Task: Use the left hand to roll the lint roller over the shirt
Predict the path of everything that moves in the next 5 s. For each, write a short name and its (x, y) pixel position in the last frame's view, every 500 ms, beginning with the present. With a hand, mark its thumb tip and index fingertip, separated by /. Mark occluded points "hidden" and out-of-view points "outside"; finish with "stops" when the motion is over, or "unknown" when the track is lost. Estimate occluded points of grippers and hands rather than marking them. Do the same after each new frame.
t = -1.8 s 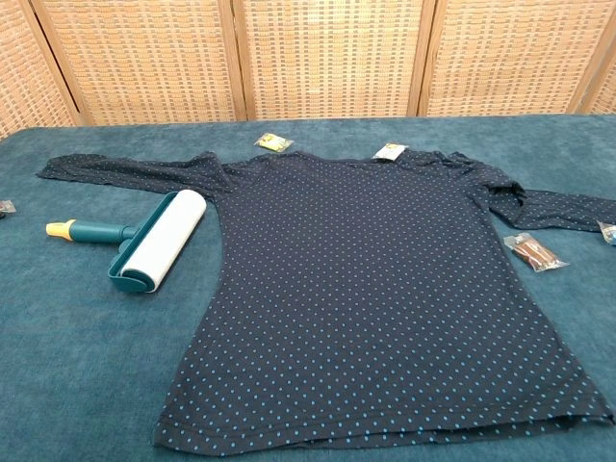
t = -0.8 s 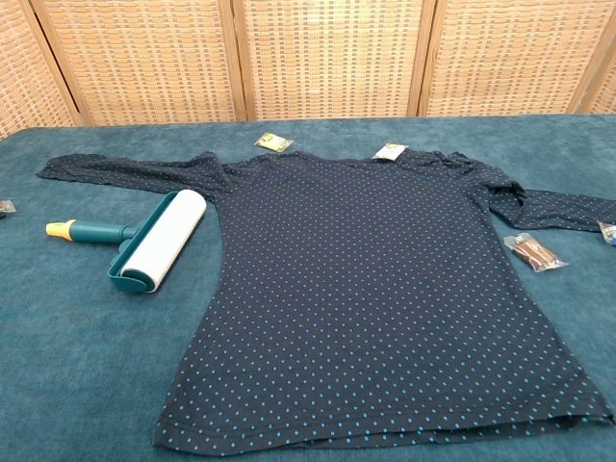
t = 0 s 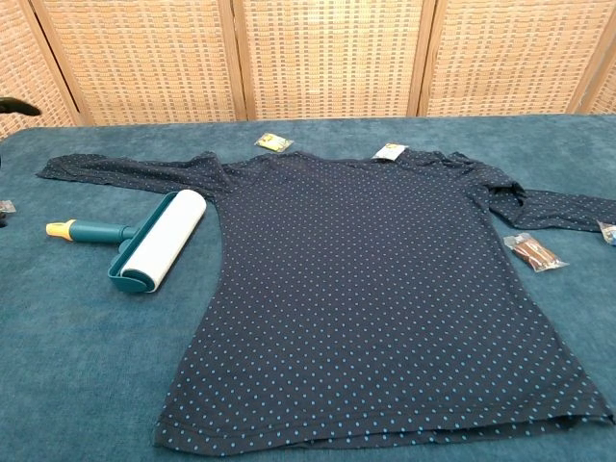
teal and white lint roller: (144, 239) (144, 239) (144, 239) (144, 239) (144, 239) (145, 240) (145, 229) (144, 203) (161, 190) (198, 209) (230, 228)
left robot hand: (6, 224)/(40, 113) (56, 213)/(82, 154) (92, 218)/(109, 194) (102, 227)/(118, 206) (97, 237)/(115, 215) (102, 244)/(117, 224) (107, 234)/(118, 215) (103, 203)/(115, 184) (116, 183)/(128, 165) (154, 199)/(167, 181) (185, 219)/(201, 200)

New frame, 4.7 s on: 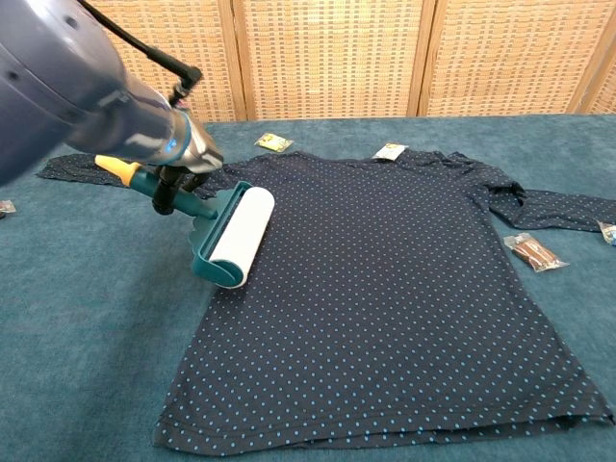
teal and white lint roller: (213, 222) (241, 233) (275, 244) (307, 250) (244, 245) (230, 242) (263, 246) (304, 251) (259, 239) (186, 207) (151, 202)
left robot hand: (169, 211)/(183, 193) (196, 224)/(213, 205) (232, 238)/(250, 218) (270, 246)/(285, 225) (199, 243)/(217, 222) (182, 239)/(200, 218) (218, 242)/(236, 221) (265, 248)/(281, 226) (215, 237)/(230, 215) (141, 215)/(153, 190) (102, 193)/(120, 172)

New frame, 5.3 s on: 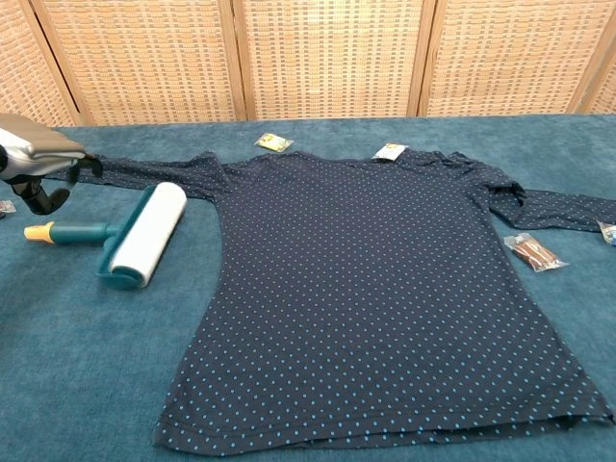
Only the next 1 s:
left robot hand: (68, 192)/(99, 176) (69, 205)/(104, 156) (13, 217)/(26, 87)

